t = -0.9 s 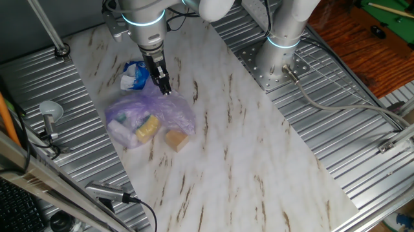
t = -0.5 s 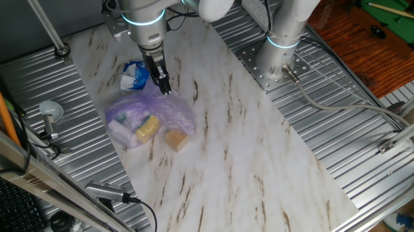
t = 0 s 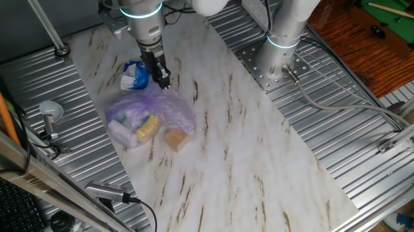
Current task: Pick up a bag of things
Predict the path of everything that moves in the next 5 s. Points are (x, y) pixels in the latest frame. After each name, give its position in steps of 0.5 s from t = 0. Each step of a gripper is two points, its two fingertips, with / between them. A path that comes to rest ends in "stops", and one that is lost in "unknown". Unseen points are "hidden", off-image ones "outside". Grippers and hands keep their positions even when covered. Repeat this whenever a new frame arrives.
gripper: (164, 90)/(155, 80) (161, 87)/(158, 84) (160, 84)/(160, 84) (160, 84)/(160, 84) (161, 85)/(159, 83) (161, 87)/(153, 80) (150, 94)/(139, 83) (138, 106)/(125, 93) (132, 119)/(118, 104) (136, 124)/(122, 109) (140, 122)/(127, 109)

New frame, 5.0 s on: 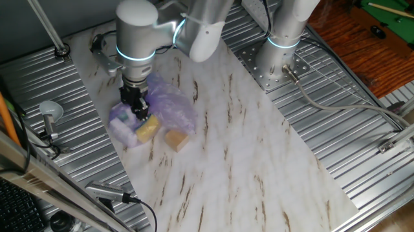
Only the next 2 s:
purple plastic bag with items: (152, 113) (151, 115) (154, 109) (159, 101) (166, 95)
gripper: (140, 122)/(127, 109) (133, 115)/(129, 111) (132, 105)/(132, 104) (140, 92)/(140, 92) (146, 86)/(146, 86)

